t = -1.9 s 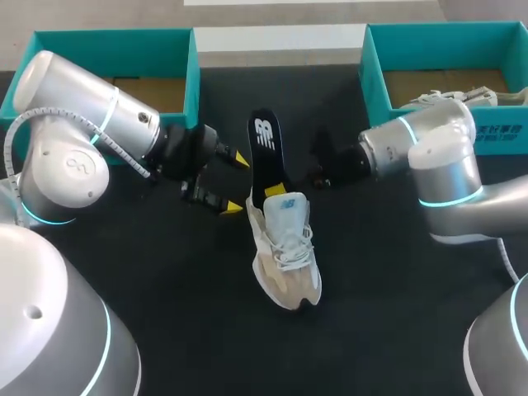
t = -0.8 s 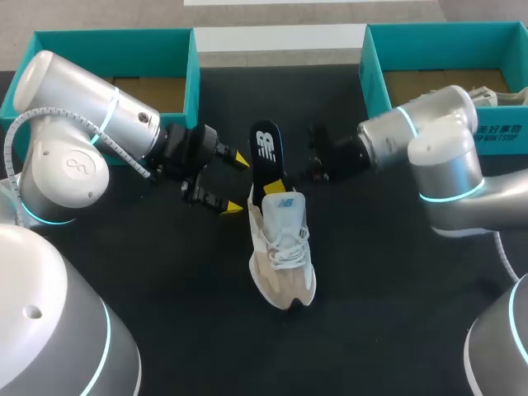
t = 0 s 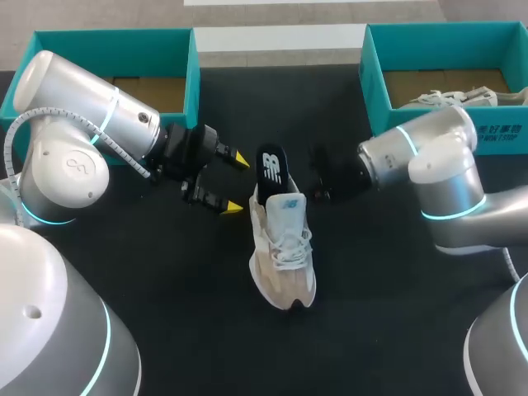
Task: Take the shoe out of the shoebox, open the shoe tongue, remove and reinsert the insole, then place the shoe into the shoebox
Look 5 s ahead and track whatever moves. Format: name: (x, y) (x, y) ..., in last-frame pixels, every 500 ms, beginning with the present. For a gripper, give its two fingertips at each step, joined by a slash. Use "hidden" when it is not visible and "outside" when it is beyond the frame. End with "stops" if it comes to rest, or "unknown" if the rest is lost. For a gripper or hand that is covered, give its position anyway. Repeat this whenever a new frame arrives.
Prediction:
black insole with white logo: (276, 211) (276, 210) (276, 226) (277, 229) (280, 236) stops
robot's left gripper: (245, 173)/(240, 211) (245, 173)/(240, 211) (245, 173)/(240, 211) (245, 173)/(240, 211) (245, 173)/(240, 211) (245, 173)/(240, 211) (245, 173)/(240, 211) (245, 173)/(240, 211) (240, 176)/(230, 213) (211, 137)/(196, 174) (198, 134)/(184, 173)
robot's right gripper: (267, 217)/(267, 216) (266, 197)/(266, 196) (266, 219)/(266, 219) (266, 204)/(267, 203) (267, 213)/(268, 214) (263, 207)/(265, 206) (261, 182)/(264, 180) (278, 154)/(283, 152) (286, 165)/(286, 165) (285, 163)/(285, 163) (270, 182)/(270, 182)

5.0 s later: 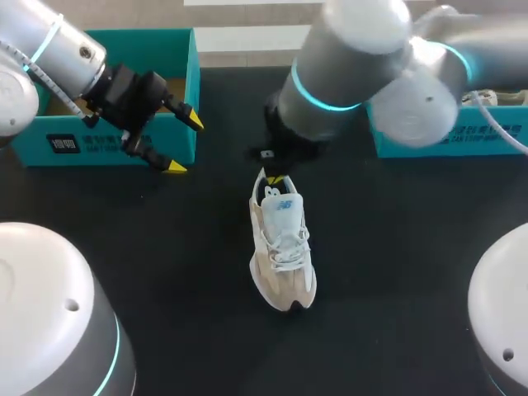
robot's right gripper: (270, 182)/(270, 182) (267, 200)/(267, 200) (278, 217)/(278, 217) (274, 198)/(274, 198) (273, 208)/(273, 208) (276, 214)/(276, 214) (263, 221)/(287, 219) (255, 223)/(298, 219) (253, 215)/(298, 211) (257, 217)/(292, 214) (280, 221)/(282, 221)

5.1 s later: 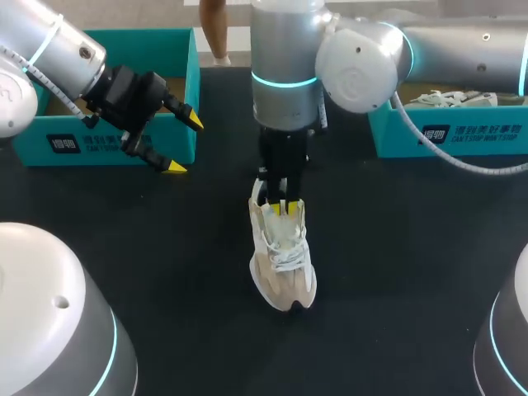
white and beige sneaker: (282, 239) (282, 239) (282, 239) (282, 239) (282, 239) (286, 208) (323, 146) (323, 140) (351, 97) (433, 68) (476, 51)
black insole with white logo: (280, 237) (280, 237) (280, 237) (280, 237) (280, 237) (286, 212) (322, 151) (322, 145) (351, 102) hidden hidden
robot's right gripper: (279, 217)/(285, 216) (253, 187)/(284, 170) (265, 202)/(287, 168) (267, 189)/(276, 152) (276, 193)/(279, 178) (288, 157)/(290, 153) (319, 77)/(320, 72) (321, 68)/(322, 64) (362, 34)/(363, 30) (433, 2)/outside (442, 2)/outside

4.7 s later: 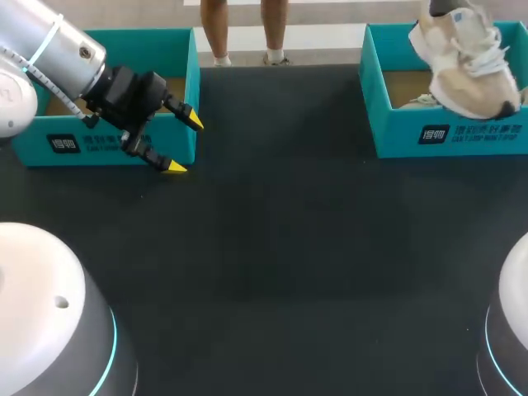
white and beige sneaker: (466, 56) (483, 47) (499, 39) (490, 33) (481, 26) (472, 19) (464, 9) (460, 13) (457, 28) (454, 45) (454, 59)
black insole with white logo: hidden hidden hidden hidden hidden hidden hidden hidden (457, 35) (454, 51) (454, 66)
robot's right gripper: (443, 2)/outside (443, 2)/outside outside outside outside outside outside (526, 1)/outside (522, 24)/(526, 24) (518, 39)/(522, 39) (516, 53)/(520, 53)

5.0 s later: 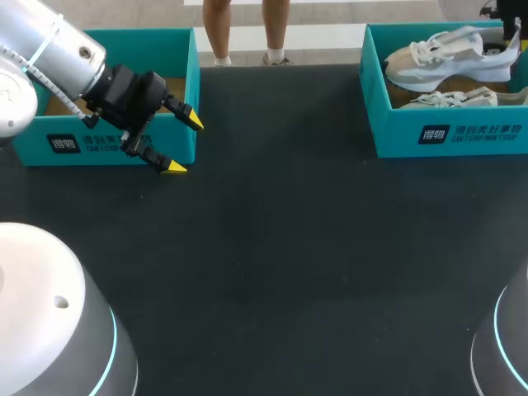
white and beige sneaker: (454, 59) (452, 62) (450, 64) (448, 67) (447, 71) stops
black insole with white logo: (454, 66) (452, 68) (450, 71) (448, 73) (447, 77) stops
robot's left gripper: (198, 134)/(184, 173) (198, 134)/(184, 173) (198, 134)/(184, 173) (198, 134)/(184, 173) (198, 134)/(184, 173) (198, 134)/(184, 173) (198, 134)/(184, 173) (198, 134)/(184, 173) (198, 134)/(184, 173) (198, 122)/(191, 158) (161, 117)/(171, 145)
robot's right gripper: (516, 53)/(520, 53) (513, 54)/(517, 54) (509, 57)/(513, 57) (505, 63)/(509, 63) (502, 68)/(506, 68) (502, 75)/(506, 75) (495, 71)/(512, 71) (491, 48)/(515, 48) (485, 16)/(526, 20) (479, 24)/(522, 27) (463, 58)/(508, 61)

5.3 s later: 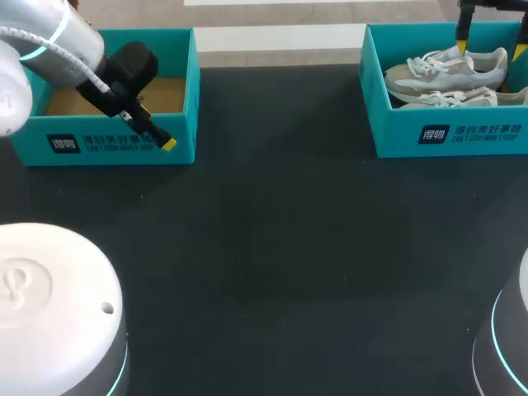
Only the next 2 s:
robot's left gripper: (149, 123)/(171, 147) (128, 134)/(166, 145) (104, 138)/(144, 131) (97, 138)/(139, 131) (86, 141)/(129, 133)
robot's right gripper: (462, 61)/(507, 63) (447, 91)/(493, 91) (447, 116)/(496, 116) (455, 117)/(502, 110) (461, 126)/(507, 124)

